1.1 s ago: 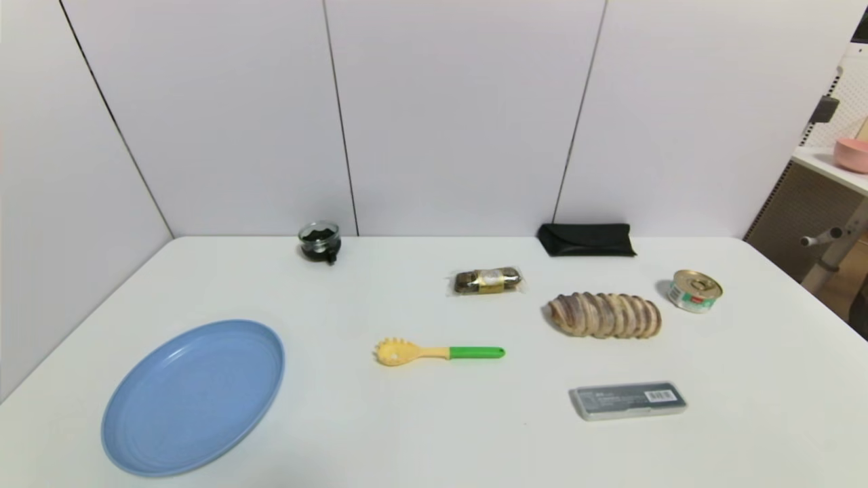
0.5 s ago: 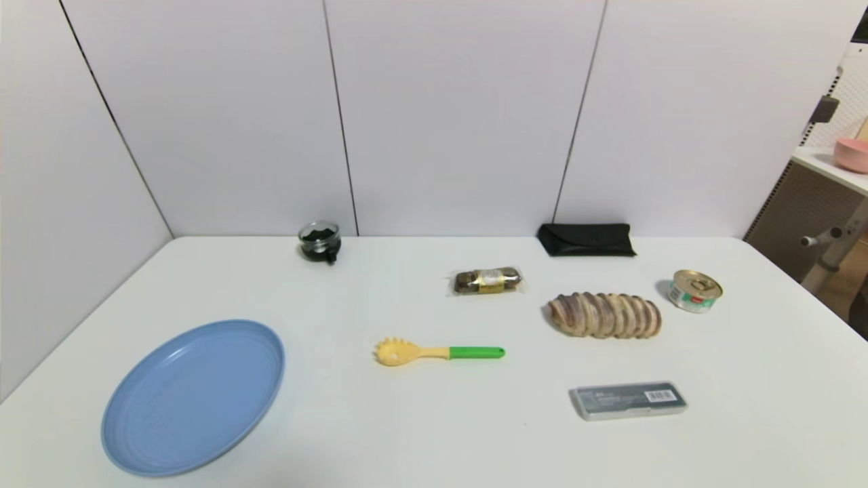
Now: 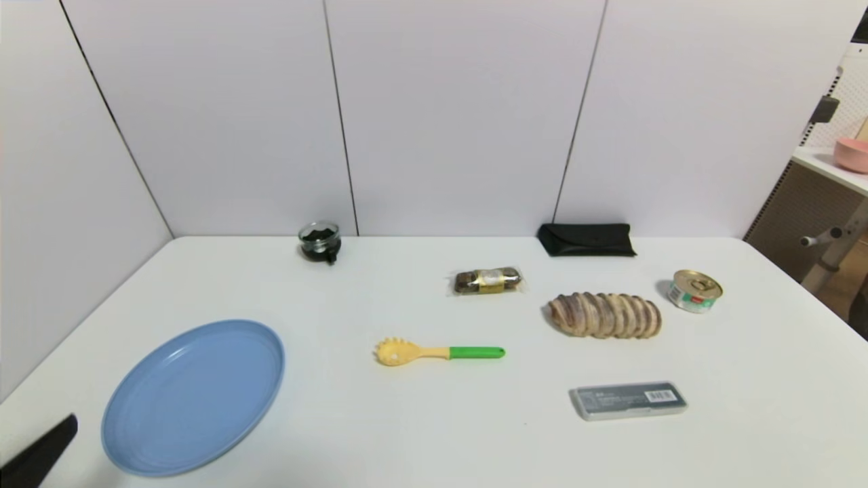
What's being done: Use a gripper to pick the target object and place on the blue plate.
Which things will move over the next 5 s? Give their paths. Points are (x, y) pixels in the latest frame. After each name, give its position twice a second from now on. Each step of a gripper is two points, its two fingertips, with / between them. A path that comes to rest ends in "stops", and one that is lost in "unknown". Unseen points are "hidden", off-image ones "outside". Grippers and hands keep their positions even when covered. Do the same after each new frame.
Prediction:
flat gray case with barcode: (628, 400) (628, 400) (628, 400) (628, 400) (628, 400) (628, 400) (628, 400) (628, 400) (632, 407) (632, 400) (539, 324)
robot's left gripper: outside/(60, 407) (186, 172)/(240, 237) (431, 239)/(459, 317) (539, 291)/(573, 372) (577, 327)/(629, 403) (607, 335)/(663, 412) (613, 354)/(666, 430) (612, 365)/(658, 433) (623, 387)/(641, 413) (623, 380)/(641, 405) (547, 303)/(565, 325)

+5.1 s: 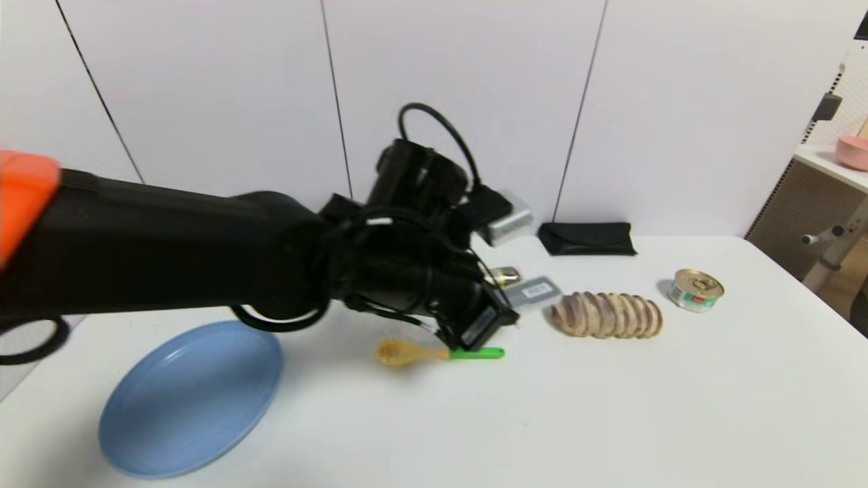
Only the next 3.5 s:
flat gray case with barcode: (509, 300) (324, 295) (231, 333) (199, 368) (202, 390) (205, 408) stops
robot's left gripper: (497, 283)/(514, 302) (303, 279)/(318, 292) (206, 328)/(225, 338) (179, 367)/(199, 376) (163, 363)/(209, 384) (97, 382)/(166, 418) outside outside

